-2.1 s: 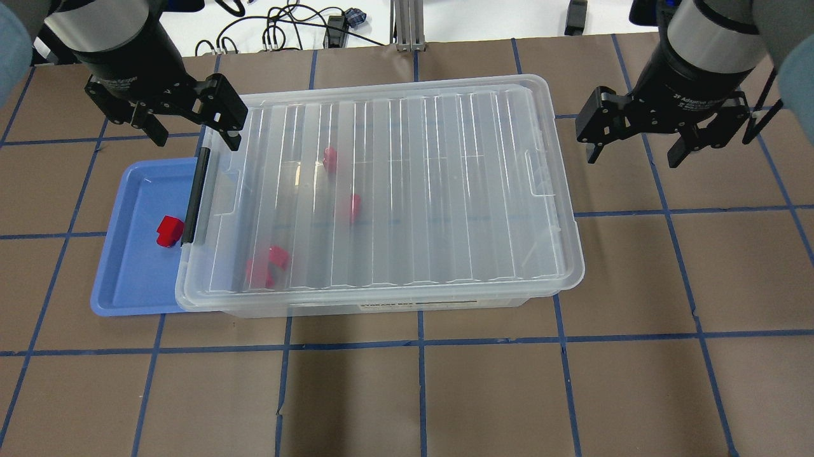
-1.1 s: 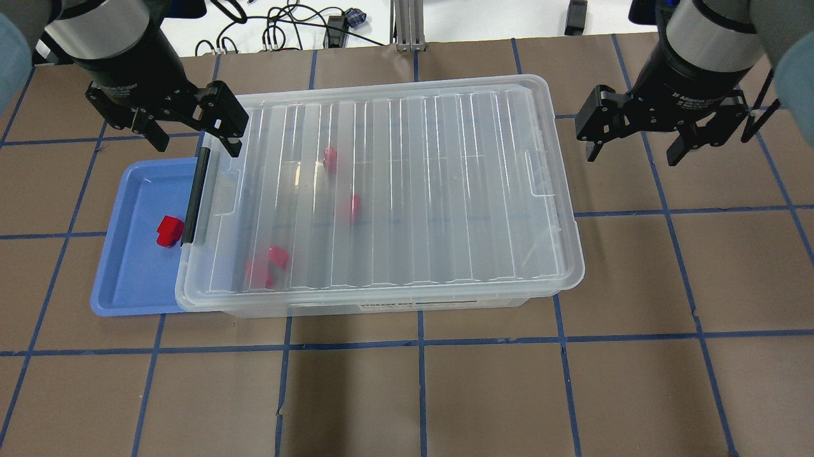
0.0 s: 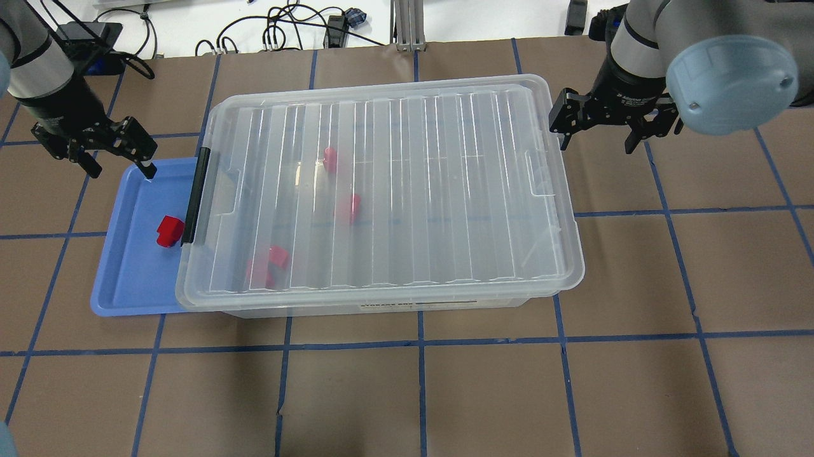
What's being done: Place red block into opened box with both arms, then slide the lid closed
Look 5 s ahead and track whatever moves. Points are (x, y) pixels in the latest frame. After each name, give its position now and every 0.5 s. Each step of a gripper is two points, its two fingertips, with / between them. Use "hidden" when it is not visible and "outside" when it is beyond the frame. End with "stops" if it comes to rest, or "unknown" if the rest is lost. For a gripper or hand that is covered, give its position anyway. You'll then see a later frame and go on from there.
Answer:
red block: (169, 231) (169, 231) (169, 231) (169, 231) (169, 230) (162, 223) (125, 190) (160, 156) (226, 165) (254, 181) (269, 197)
clear plastic lid: (380, 190) (380, 190) (380, 190) (381, 190) (386, 190) (407, 189) (445, 185) (478, 182) (500, 180) stops
robot's left gripper: (100, 175)/(151, 175) (116, 196)/(159, 197) (142, 212)/(179, 218) (153, 221)/(188, 229) (159, 229)/(185, 235) (159, 225)/(173, 228) (122, 190)/(137, 193) (149, 153)/(167, 157) (224, 165)/(243, 168) (260, 186)/(279, 187) (265, 197)/(282, 198)
robot's right gripper: (565, 146)/(624, 149) (555, 158)/(611, 161) (552, 163)/(607, 166) (551, 163)/(606, 166) (555, 162)/(609, 165) (574, 161)/(628, 161) (607, 153)/(662, 153) (639, 151)/(694, 146) (671, 146)/(726, 139) (682, 145)/(738, 137) (675, 139)/(729, 133)

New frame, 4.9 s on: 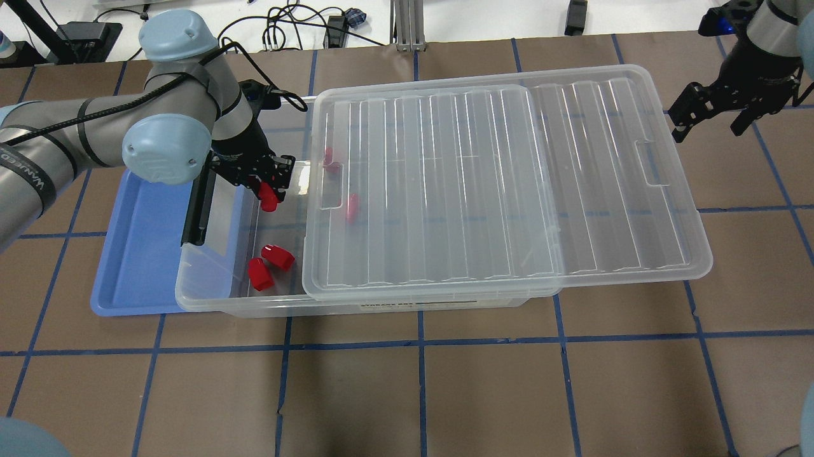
red block: (268, 196) (274, 204) (279, 213) (284, 222) (289, 231) stops
clear plastic lid: (504, 180) (504, 180) (507, 180) (514, 180) stops
robot's left gripper: (264, 195)/(282, 196) (271, 209)/(288, 208) (274, 214)/(290, 214) (276, 222)/(292, 222) (277, 229)/(295, 228) (262, 215)/(300, 214) (247, 192)/(292, 191) (205, 149)/(261, 150) (187, 121)/(251, 125) (177, 121)/(244, 124) (175, 131)/(240, 132)
robot's right gripper: (678, 138)/(732, 132) (661, 151)/(712, 147) (665, 150)/(716, 146) (676, 148)/(727, 141) (678, 144)/(731, 137) (700, 124)/(760, 116) (707, 126)/(768, 118) (707, 131)/(767, 123) (731, 149)/(792, 143) (718, 159)/(775, 154) (696, 161)/(750, 154)

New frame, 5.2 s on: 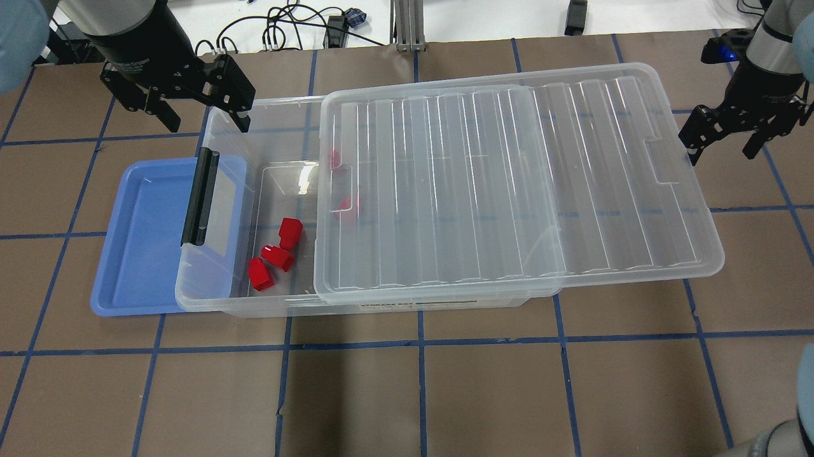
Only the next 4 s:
clear plastic lid: (515, 180) (491, 181) (459, 184) (424, 188) (402, 189) (394, 189) (390, 189) stops
robot's right gripper: (690, 162)/(744, 155) (667, 161)/(720, 157) (636, 161)/(689, 159) (602, 160)/(655, 160) (582, 160)/(636, 161) (576, 160)/(630, 161) (571, 161)/(625, 162) (573, 153)/(628, 153) (596, 130)/(660, 133)

